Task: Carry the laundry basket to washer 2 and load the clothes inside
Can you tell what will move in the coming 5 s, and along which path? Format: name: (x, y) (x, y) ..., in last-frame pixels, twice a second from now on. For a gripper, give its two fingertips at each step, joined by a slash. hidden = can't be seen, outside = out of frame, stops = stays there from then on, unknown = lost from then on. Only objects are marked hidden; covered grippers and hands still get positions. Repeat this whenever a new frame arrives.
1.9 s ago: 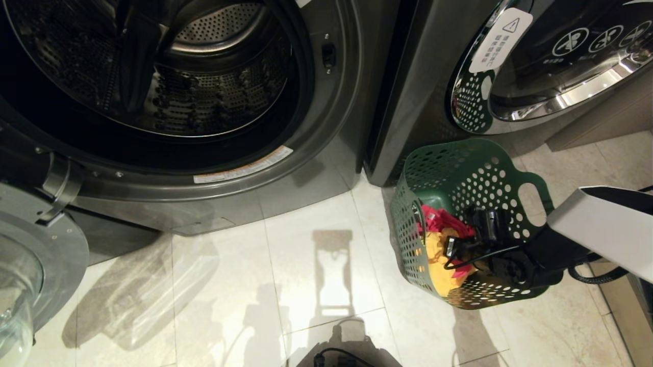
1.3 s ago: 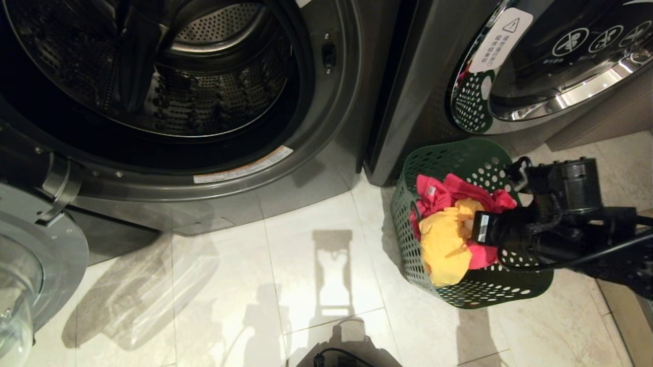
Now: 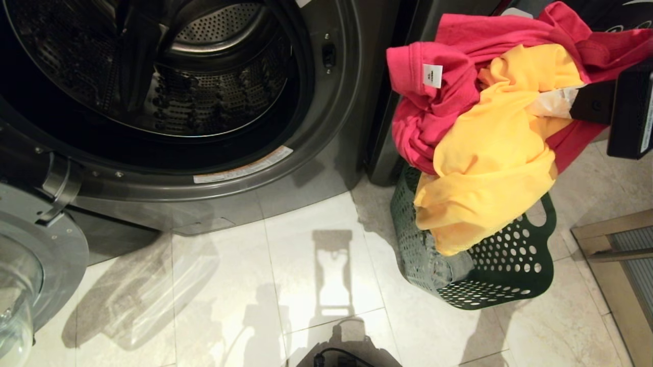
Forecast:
yellow garment: (495, 151) (494, 158) (484, 160) (460, 170) (435, 180) (431, 149) (443, 113) (450, 95) (446, 108) (442, 114) (438, 114)
red garment: (500, 90) (495, 94) (493, 99) (474, 111) (452, 124) (442, 82) (468, 39) (490, 24) (476, 42) (462, 84) (463, 86)
grey denim shorts: (434, 259) (456, 267) (523, 299) (546, 317) (561, 332) stops
robot's right gripper: (523, 95)/(539, 88) (516, 99)/(533, 93) (513, 106)/(529, 99) (509, 142)/(525, 134) (462, 138)/(478, 133) (457, 97)/(471, 95) (480, 34)/(494, 34) (492, 17)/(507, 17) (480, 51)/(494, 50) (467, 53)/(509, 49) (463, 62)/(519, 55)

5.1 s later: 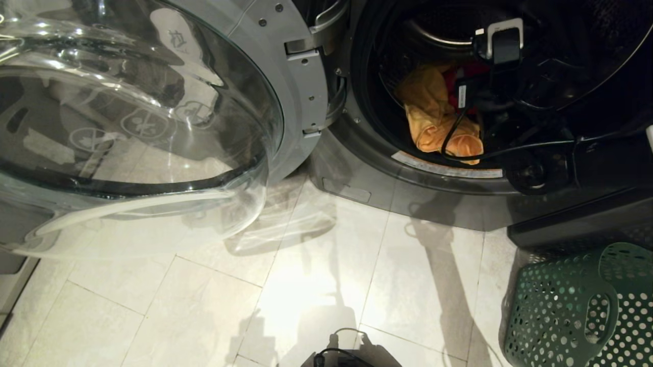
yellow garment: (438, 114) (435, 112) (433, 110) (431, 106) (430, 101) (433, 95) (437, 96) (441, 98) (445, 99) stops
robot's right gripper: (462, 70)/(518, 62) (450, 133)/(506, 125) (435, 141)/(487, 135) (443, 141)/(471, 139) (461, 112)/(465, 112) (487, 78)/(491, 78) (483, 75)/(514, 75) (460, 70)/(508, 68) (404, 134)/(463, 127) (493, 246)/(530, 241) (614, 272)/(617, 273)

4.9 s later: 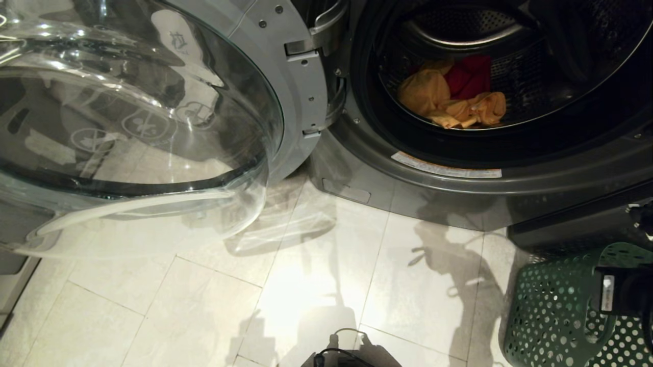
yellow garment: (447, 100) (431, 99) (354, 93) (236, 107) (193, 118) stops
red garment: (466, 79) (450, 76) (371, 66) (251, 78) (205, 87) stops
grey denim shorts: (561, 332) (554, 327) (518, 300) (447, 259) (423, 249) stops
robot's right gripper: (598, 268)/(601, 269) outside outside outside (623, 276)/(626, 277) (557, 246)/(564, 248) (485, 226)/(514, 234) (453, 236)/(488, 243) (426, 238)/(459, 250) (414, 251)/(445, 263) (404, 251)/(434, 265)

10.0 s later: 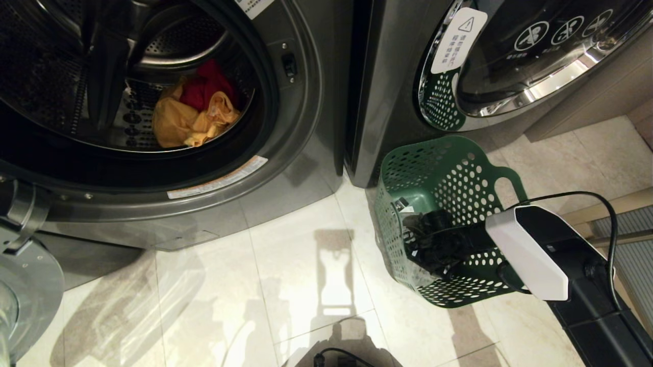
grey denim shorts: (424, 249) (424, 249) (424, 249) (424, 249) (424, 249) (424, 249) (424, 249) (425, 249) (427, 247) (430, 241) (435, 234)
robot's right gripper: (404, 255)/(433, 273) (404, 255)/(433, 273) (404, 255)/(433, 274) (405, 259)/(435, 277) (406, 260)/(436, 278) (406, 261)/(438, 278) (414, 265)/(430, 274) (422, 270)/(424, 271) (433, 259)/(436, 260) (426, 246)/(428, 247) (435, 235)/(439, 236)

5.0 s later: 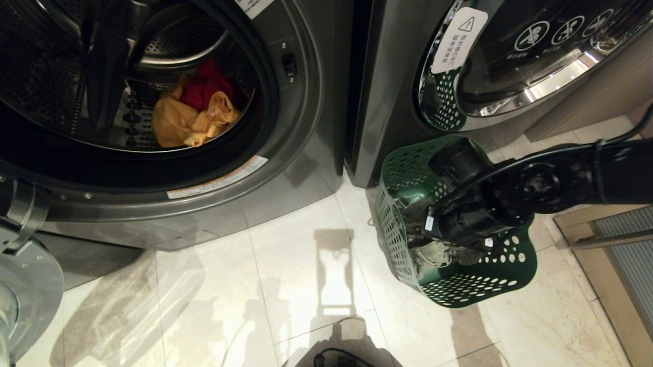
yellow garment: (194, 118) (194, 118) (194, 118) (194, 118) (194, 118) (305, 103) (383, 93) (411, 92) (440, 90) (455, 90) hidden
red garment: (207, 87) (207, 87) (207, 87) (207, 87) (207, 87) (322, 75) (404, 70) (436, 76) (468, 81) (486, 84) hidden
grey denim shorts: (435, 234) (457, 225) (473, 198) (462, 166) (454, 146) (451, 148) (447, 150) (443, 154) (439, 157) (438, 153) (442, 140)
robot's right gripper: (435, 235)/(439, 236) (517, 214)/(522, 215) (549, 135)/(555, 137) (516, 84)/(522, 84) (502, 84)/(508, 83) (483, 89)/(489, 87) (476, 92)/(482, 91) (482, 109)/(488, 107) (479, 99)/(484, 97) (477, 94)/(482, 94) (496, 40)/(500, 40)

